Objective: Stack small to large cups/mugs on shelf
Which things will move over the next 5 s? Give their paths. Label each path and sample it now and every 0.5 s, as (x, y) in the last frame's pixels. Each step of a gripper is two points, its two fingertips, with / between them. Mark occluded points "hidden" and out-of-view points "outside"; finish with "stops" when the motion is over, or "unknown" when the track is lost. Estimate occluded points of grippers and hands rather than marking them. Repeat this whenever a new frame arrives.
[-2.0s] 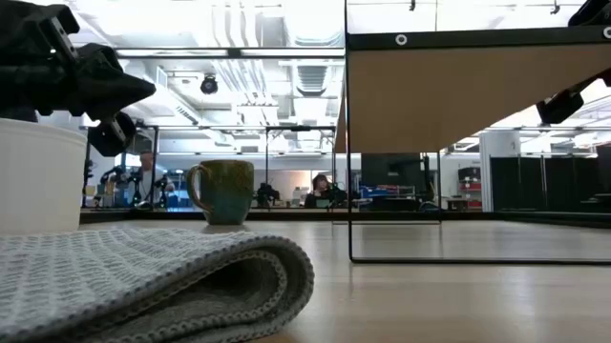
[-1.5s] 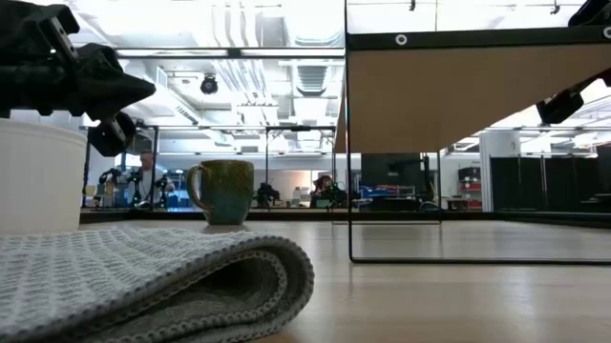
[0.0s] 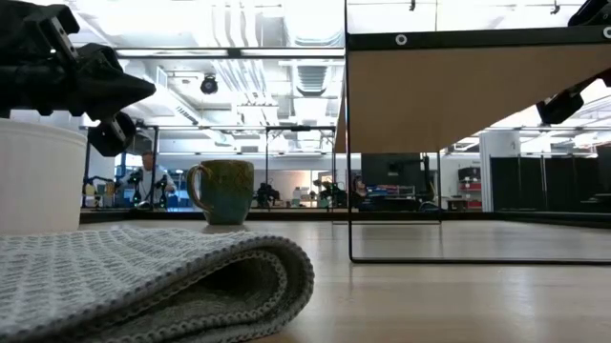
white cup: (29, 180) (29, 180) (29, 180) (29, 180) (29, 180) (22, 176) (35, 178) (80, 135) (209, 59) (322, 53) (355, 78)
robot's left gripper: (150, 99)/(150, 99) (160, 79)/(160, 79) (110, 50)/(110, 50) (135, 56)/(135, 56) (106, 73)/(104, 67) (60, 133)/(53, 127) (64, 151)/(57, 146) (68, 141)/(68, 141) (219, 28)/(219, 28) (312, 50)/(312, 50) (340, 72)/(340, 72)
robot's right gripper: (529, 54)/(529, 55) (517, 20)/(516, 20) outside outside outside outside outside outside outside outside (432, 3)/(432, 3)

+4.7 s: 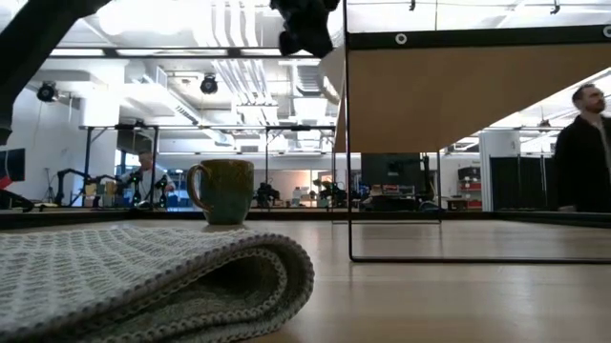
white cup: (349, 72) (359, 81) hidden hidden hidden hidden hidden hidden hidden hidden hidden
robot's left gripper: (333, 58)/(333, 58) (344, 70)/(344, 70) (348, 82)/(348, 82) (355, 86)/(355, 86) (355, 86)/(355, 86) (360, 94)/(360, 94) (363, 92)/(363, 92) (368, 89)/(371, 85) (368, 94)/(371, 90) (374, 97)/(377, 94) (374, 86)/(378, 83)
robot's right gripper: outside (433, 52)/(433, 52) (434, 80)/(434, 80) (423, 90)/(423, 90) (408, 95)/(409, 95) (407, 107)/(407, 107) (406, 114)/(406, 114) (406, 114)/(406, 114) (412, 115)/(412, 115) (416, 117)/(416, 117) (417, 117)/(417, 117)

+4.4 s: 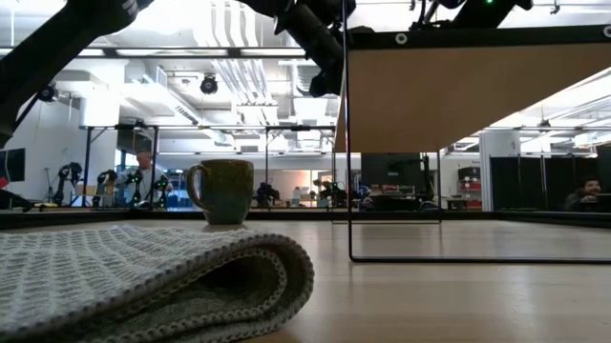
robot's left gripper: (371, 100)/(374, 97) (373, 91)/(377, 87) (369, 64)/(373, 60) (297, 46)/(300, 41) (247, 122)/(249, 120) (239, 144)/(242, 144) (244, 152)/(248, 151) (243, 165)/(247, 165) (244, 169)/(248, 169) (234, 183)/(236, 183) (230, 172)/(230, 172)
robot's right gripper: (415, 116)/(415, 116) (417, 117)/(417, 117) (427, 100)/(427, 100) (453, 48)/(453, 48) (452, 63)/(452, 63) stops

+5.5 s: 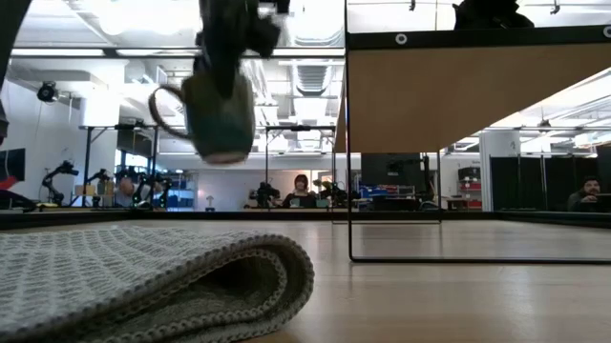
green glazed mug: (212, 118) (277, 36) (334, 34) (352, 37) (353, 43) (354, 50) (359, 52) (364, 48) (367, 41) (375, 33) (383, 33)
robot's left gripper: (223, 99)/(224, 97) (283, 6)/(284, 4) (346, 3)/(346, 1) (362, 11)/(362, 9) (368, 16)/(368, 13) (366, 23)/(366, 21) (367, 29)/(368, 26) (376, 26)/(377, 23) (388, 21)/(391, 10) (399, 12)/(403, 0) (405, 5)/outside
robot's right gripper: (452, 67)/(452, 67) (447, 71)/(447, 71) (448, 72)/(448, 72) (431, 59)/(431, 59) (417, 34)/(417, 34) (401, 37)/(401, 37) (407, 45)/(407, 45) (407, 53)/(407, 53) (410, 56)/(410, 56) (422, 63)/(422, 63) (432, 67)/(432, 67)

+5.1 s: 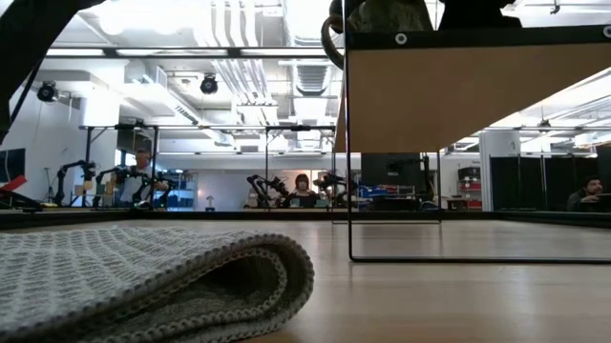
green glazed mug: (384, 33) (389, 35) (390, 35) (390, 35) (390, 35) (390, 35) (395, 35) (406, 33) stops
robot's left gripper: (405, 5)/outside outside outside (346, 10)/(346, 9) (338, 30)/(338, 30) (340, 33)/(340, 33) (347, 27)/(347, 27) (358, 17)/(358, 17) (360, 17)/(360, 17) outside outside
robot's right gripper: (433, 66)/(433, 66) (443, 66)/(443, 66) (464, 44)/(464, 44) (467, 28)/(467, 29) (461, 39)/(461, 39) (449, 53)/(449, 53) (443, 53)/(443, 53) (441, 51)/(441, 51) (456, 57)/(456, 58) (502, 2)/(502, 2) outside

